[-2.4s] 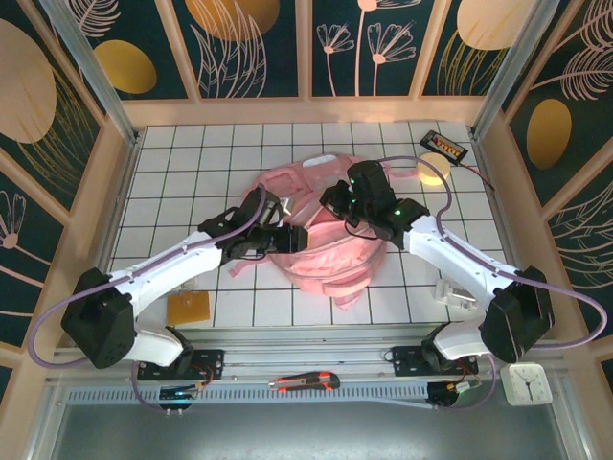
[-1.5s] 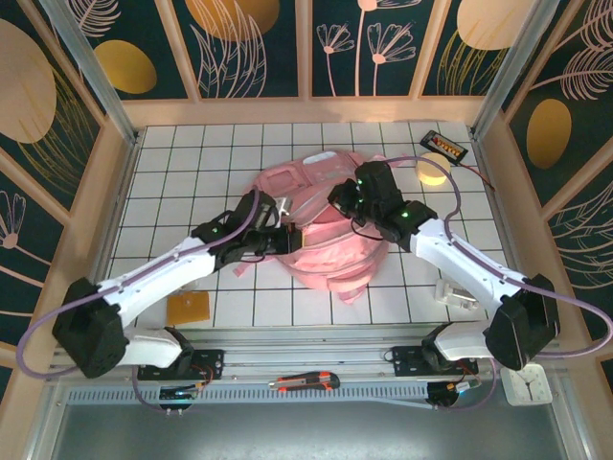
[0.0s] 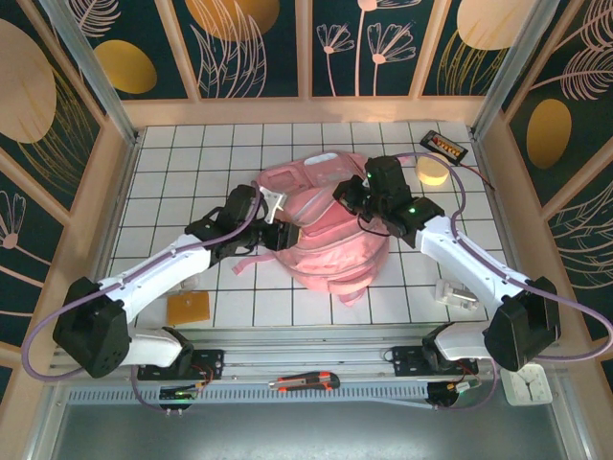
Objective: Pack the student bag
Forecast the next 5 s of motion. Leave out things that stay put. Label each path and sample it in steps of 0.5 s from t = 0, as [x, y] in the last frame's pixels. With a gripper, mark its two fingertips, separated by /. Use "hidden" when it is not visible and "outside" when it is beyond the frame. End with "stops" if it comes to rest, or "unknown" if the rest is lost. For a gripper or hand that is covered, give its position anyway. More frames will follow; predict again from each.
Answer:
orange wallet: [188, 308] [188, 308] [188, 308] [188, 308] [188, 308] [188, 308] [188, 308] [189, 307] [191, 307] [195, 306] [205, 305]
robot's left gripper: [285, 229]/[297, 233] [288, 229]/[299, 234] [291, 238]/[291, 238] [278, 227]/[278, 227] [242, 211]/[267, 217] [218, 247]/[242, 240] [182, 282]/[213, 262] [165, 300]/[183, 267] [161, 304]/[169, 270] [171, 312]/[179, 278] [179, 305]/[197, 275]
robot's right gripper: [336, 193]/[336, 193] [337, 192]/[337, 192] [337, 192]/[337, 192] [338, 192]/[339, 192] [337, 182]/[344, 190] [353, 187]/[378, 202] [269, 232]/[295, 234] [252, 245]/[273, 242] [255, 245]/[276, 242] [271, 223]/[292, 223] [272, 223]/[293, 224]

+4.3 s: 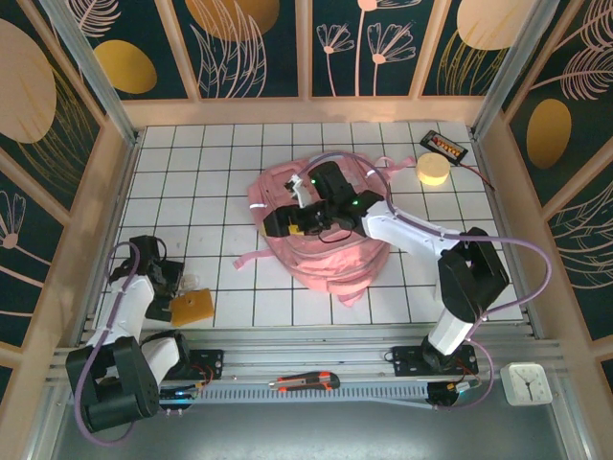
small clear plastic case: [182, 284] hidden hidden [194, 280] [195, 279] [193, 271] [193, 272] [195, 271] [201, 264] [211, 252] [220, 241]
orange wallet: [192, 307] [201, 305] [211, 304] stops
robot's left gripper: [167, 310]/[176, 276] [176, 307]/[190, 275] [186, 300]/[204, 270] [191, 298]/[198, 266] [190, 296]/[197, 272] [190, 279]/[197, 262] [190, 278]/[198, 256] [189, 283]/[198, 262] [189, 284]/[196, 267] [186, 261]/[192, 248] [217, 243]/[228, 233]
robot's right gripper: [264, 232]/[285, 230] [271, 221]/[293, 222] [266, 237]/[288, 238] [256, 247]/[278, 247] [255, 247]/[276, 247] [256, 245]/[276, 246] [258, 238]/[277, 240] [257, 234]/[275, 236] [268, 226]/[285, 231] [271, 223]/[289, 228] [317, 181]/[340, 191]

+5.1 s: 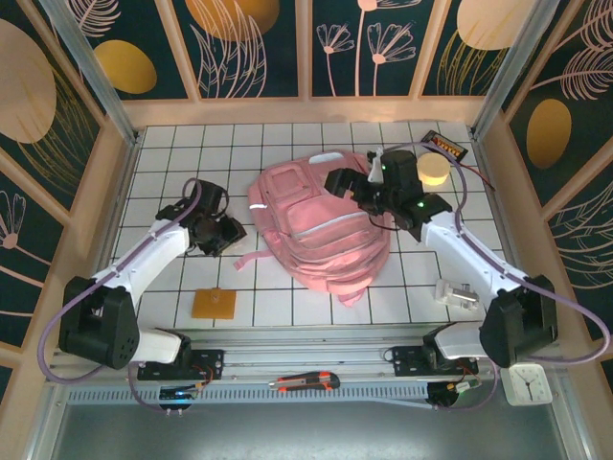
small clear plastic case: [229, 242] hidden [338, 225] [337, 227] [335, 228] [332, 229] [329, 230] [326, 230] [326, 231] [340, 233] [370, 236]
robot's left gripper: [227, 245]/[239, 237] [294, 218]/[309, 218] [320, 235]/[338, 241] [303, 221]/[333, 231] [267, 219]/[297, 224] [259, 224]/[289, 228] [256, 227]/[286, 231] [255, 226]/[285, 230] [255, 226]/[285, 230] [254, 226]/[285, 231] [277, 214]/[308, 228]
robot's right gripper: [326, 183]/[350, 195] [352, 214]/[378, 229] [369, 227]/[393, 246] [356, 203]/[381, 222] [330, 209]/[358, 220] [327, 217]/[348, 223] [327, 213]/[341, 218] [322, 212]/[345, 221] [317, 221]/[338, 223] [320, 218]/[334, 220] [350, 211]/[361, 218]

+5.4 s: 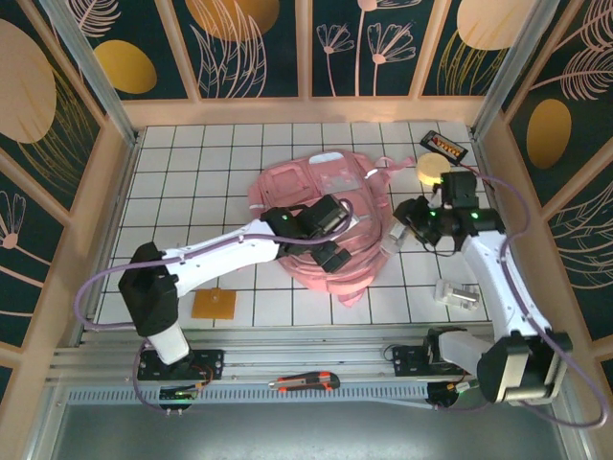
pink backpack: [324, 222] [324, 222] [323, 221] [325, 221] [328, 226] [332, 226] [339, 224] [345, 221] stops
small clear plastic case: [394, 239] [401, 246] [406, 251] [400, 253] [387, 251] [374, 242] [363, 232] [354, 223] [353, 223] [352, 222] [360, 204]
robot's left gripper: [316, 226]/[339, 254] [330, 228]/[348, 253] [340, 235]/[340, 236] [339, 214]/[339, 214] [338, 194]/[338, 194] [339, 187]/[339, 187] [351, 183]/[351, 183] [359, 177]/[359, 177] [356, 178]/[356, 178] stops
robot's right gripper: [395, 216]/[405, 226] [410, 229]/[419, 239] [408, 229]/[417, 239] [405, 233]/[413, 244] [386, 233]/[394, 243] [383, 222]/[391, 232] [369, 199]/[376, 209] [353, 192]/[363, 209] [368, 196]/[376, 205] [340, 247]/[340, 247] [368, 211]/[368, 211]

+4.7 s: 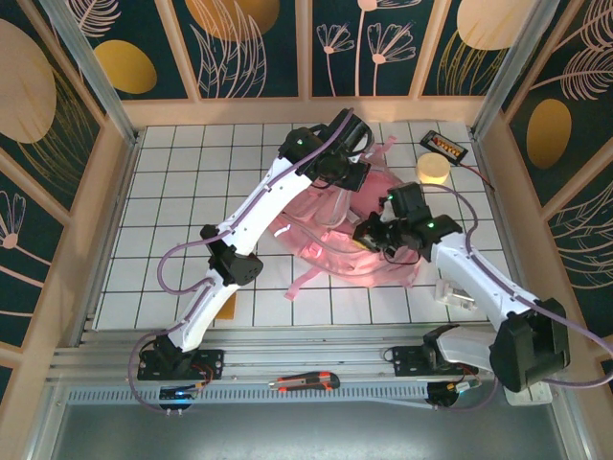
small clear plastic case: [352, 220] [362, 198] hidden hidden hidden hidden hidden hidden hidden hidden hidden
orange wallet: [214, 304] [214, 304] [214, 304] [214, 304] [214, 304] [214, 304] [215, 302] [219, 299] [226, 293] [233, 286] [233, 286]
robot's left gripper: [355, 179]/[355, 179] [355, 180]/[355, 180] [340, 175]/[359, 181] [265, 213]/[291, 219] [201, 284]/[223, 269] [188, 295]/[209, 278] [194, 298]/[205, 286] [201, 290]/[204, 285] [199, 284]/[214, 266] [197, 256]/[218, 240] [208, 295]/[222, 281]
robot's right gripper: [353, 239]/[353, 239] [365, 204]/[365, 204] [366, 190]/[378, 198] [351, 216]/[372, 225] [269, 282]/[293, 281] [228, 312]/[247, 312] [229, 307]/[236, 308] [237, 308]/[237, 308] [241, 284]/[241, 284] [262, 266]/[267, 267] [243, 286]/[258, 285]

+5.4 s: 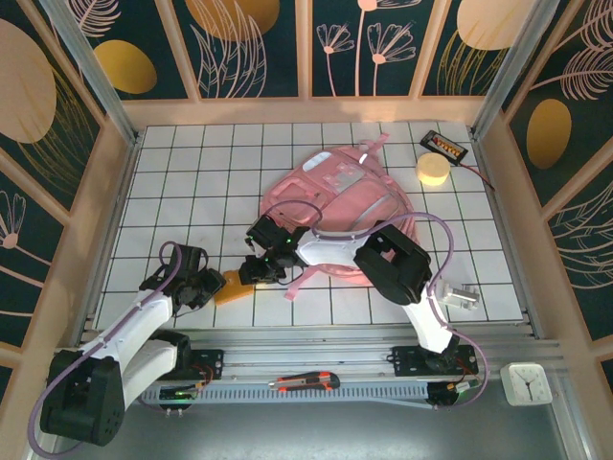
orange wallet: [233, 286] [234, 284] [242, 278] [246, 276] [246, 280] [273, 272] [380, 240] [429, 235] [432, 240] stops
robot's left gripper: [212, 292]/[221, 283] [213, 290]/[221, 283] [215, 284]/[231, 269] [227, 276]/[239, 260] [230, 282]/[240, 267] [227, 271]/[238, 257] [278, 189]/[301, 189] [362, 200]/[384, 219] [354, 204]/[374, 223] [369, 213]/[390, 234] [368, 218]/[369, 219]
robot's right gripper: [244, 283]/[254, 282] [251, 281]/[251, 281] [255, 268]/[255, 268] [259, 270]/[259, 270] [254, 278]/[259, 278] [268, 270]/[268, 270] [402, 202]/[402, 202] [432, 244]/[432, 244] stops

